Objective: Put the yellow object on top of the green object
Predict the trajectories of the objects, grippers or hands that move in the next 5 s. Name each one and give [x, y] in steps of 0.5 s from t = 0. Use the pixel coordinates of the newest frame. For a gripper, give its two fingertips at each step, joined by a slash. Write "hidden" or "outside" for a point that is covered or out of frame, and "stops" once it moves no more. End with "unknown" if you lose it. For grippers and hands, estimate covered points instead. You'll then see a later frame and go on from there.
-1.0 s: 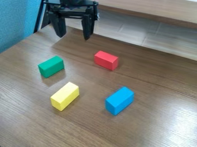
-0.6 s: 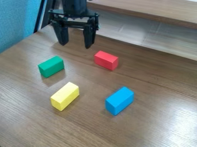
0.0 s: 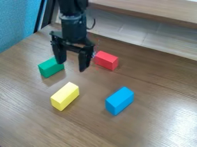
yellow rectangular block: [65, 96] [65, 96] [65, 96] [65, 96] [64, 96] [62, 95] [59, 87] [55, 71] [51, 61] [48, 58] [45, 56]
black robot gripper: [61, 63]/[82, 71] [61, 70]/[81, 79] [61, 79]/[80, 88] [61, 88]/[80, 97] [56, 93]/[73, 102] [55, 95]/[68, 101] [53, 87]/[67, 92] [49, 71]/[63, 76] [45, 61]/[59, 65] [42, 59]/[56, 63] [38, 58]/[53, 60]

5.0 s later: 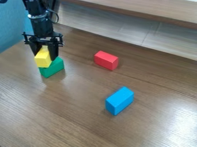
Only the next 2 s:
yellow rectangular block: [45, 56] [45, 60] stops
black robot gripper: [38, 58]/[53, 60] [36, 60]/[54, 63] [37, 61]/[57, 64] [38, 53]/[58, 56] [43, 44]/[63, 46]

